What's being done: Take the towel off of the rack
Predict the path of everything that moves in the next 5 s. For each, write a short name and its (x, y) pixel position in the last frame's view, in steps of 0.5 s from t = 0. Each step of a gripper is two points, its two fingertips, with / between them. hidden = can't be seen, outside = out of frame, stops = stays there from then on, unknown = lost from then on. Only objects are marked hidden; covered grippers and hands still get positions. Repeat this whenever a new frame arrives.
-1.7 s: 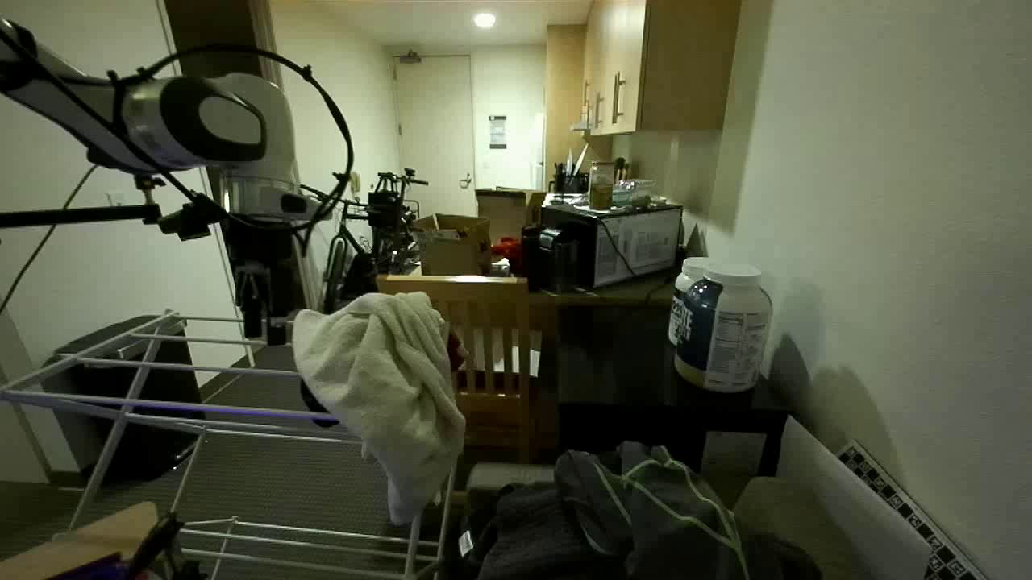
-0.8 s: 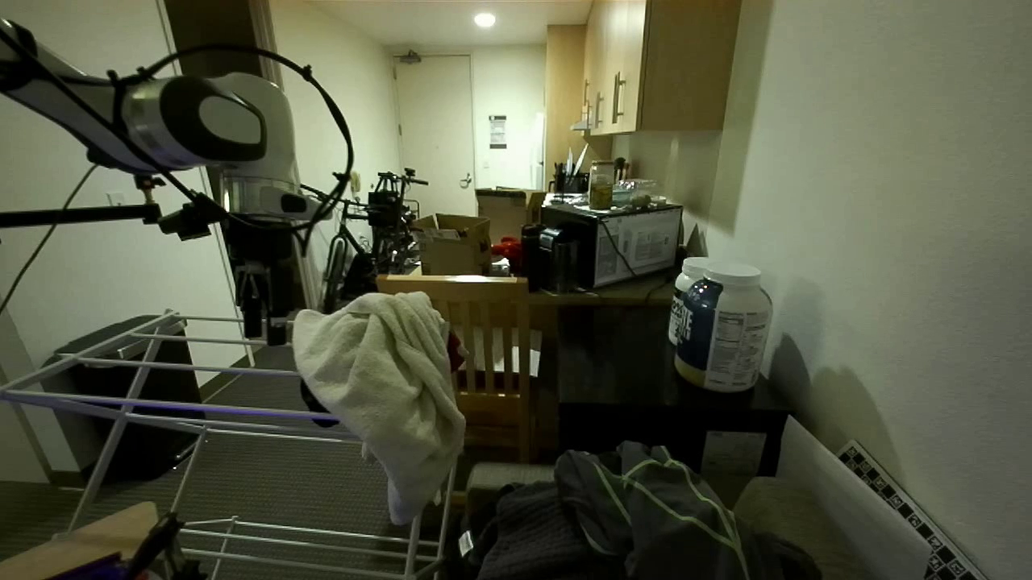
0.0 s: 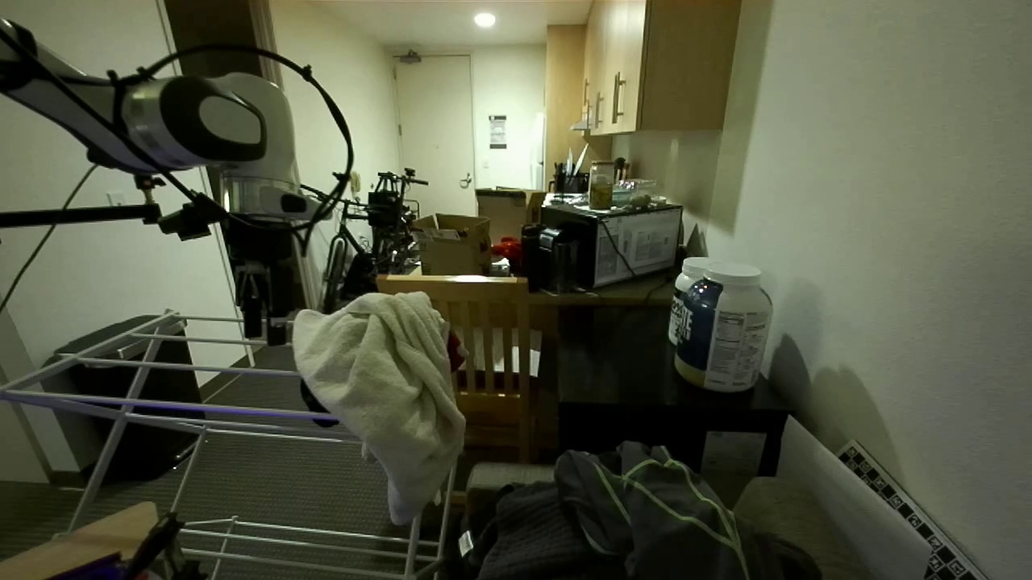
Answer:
gripper: (277, 344)/(256, 338) (278, 343)/(257, 337) (321, 322)/(296, 319) (389, 308)/(360, 305) (414, 300)/(381, 299) (427, 293)/(390, 294) (434, 288)/(397, 290) (424, 293)/(389, 293) (416, 300)/(386, 300) (410, 306)/(395, 306) (403, 305)/(401, 305)

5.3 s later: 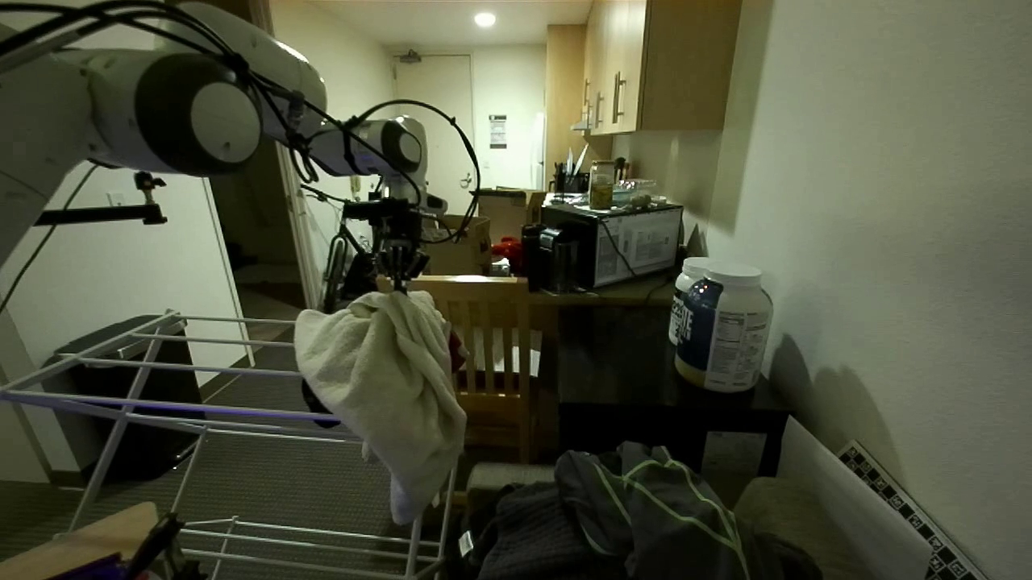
white towel: (390, 385) (393, 378) (401, 376) (411, 380) (425, 383) (445, 382) (458, 376) (468, 369) (480, 371) (496, 370) (513, 367)
gripper: (402, 298)/(400, 298) (413, 272)/(411, 272) (442, 262)/(441, 262) (470, 265)/(468, 265) (499, 270)/(497, 269) (525, 259)/(523, 258) (538, 232)/(537, 231) (555, 213)/(554, 212) (600, 222)/(599, 222) (646, 227)/(645, 227) (674, 217)/(674, 217)

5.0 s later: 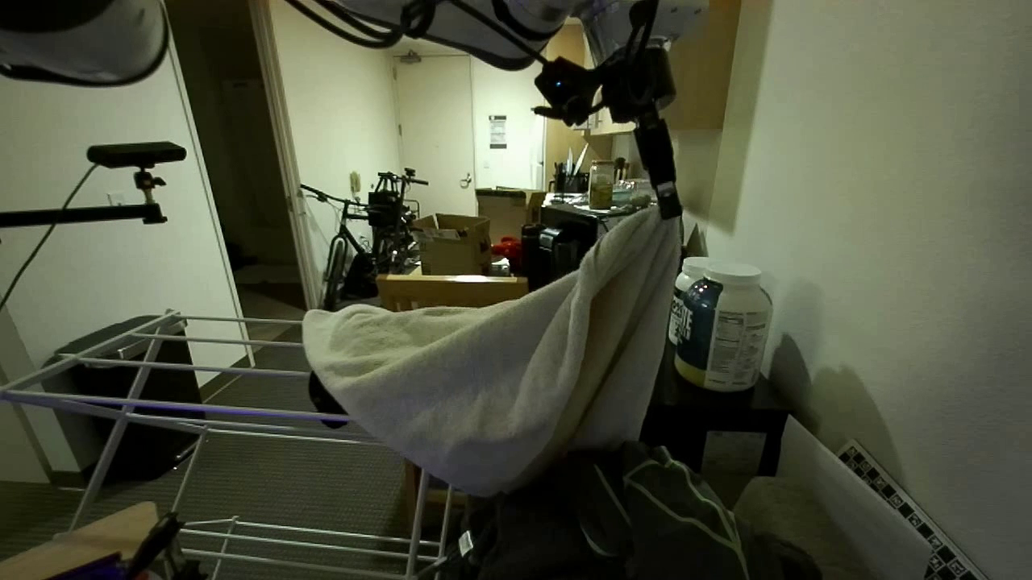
white towel: (513, 367) (521, 369) (528, 375) (535, 379) (547, 396) (564, 422) (574, 441) (587, 468) (616, 499) (655, 509) (583, 531)
gripper: (674, 217)/(674, 217) (690, 218)/(691, 218) (704, 228)/(705, 229) (722, 228)/(724, 229) (757, 255)/(758, 256) (797, 291)/(799, 292) (814, 323)/(816, 324) (836, 362)/(839, 364) (843, 407)/(846, 408) (834, 376)/(838, 378) (774, 300)/(791, 303)

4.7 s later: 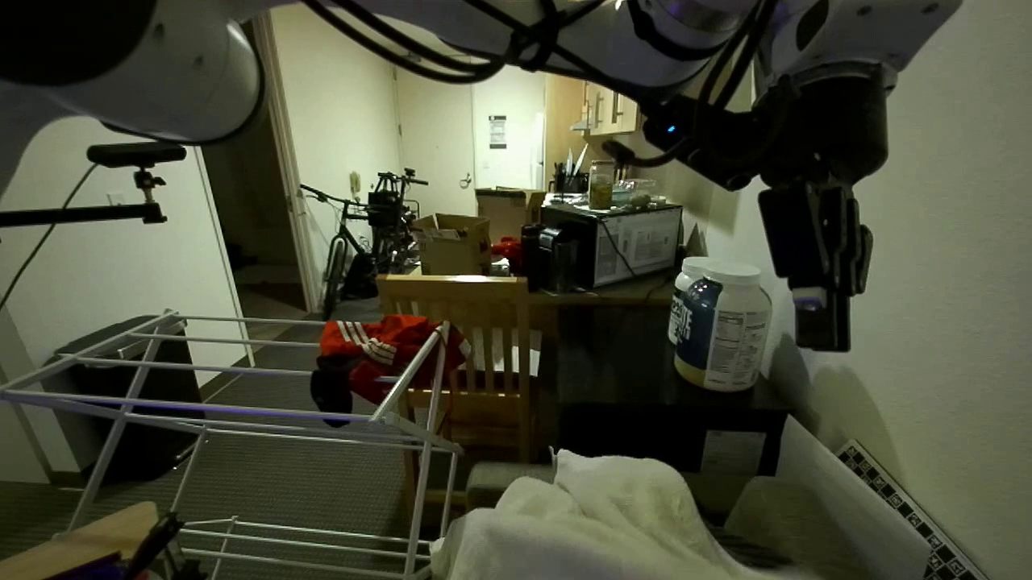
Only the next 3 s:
gripper: (819, 349)/(832, 353) (731, 277)/(746, 279) (573, 234)/(581, 234) (464, 238)/(463, 236) (430, 257)/(418, 255) stops

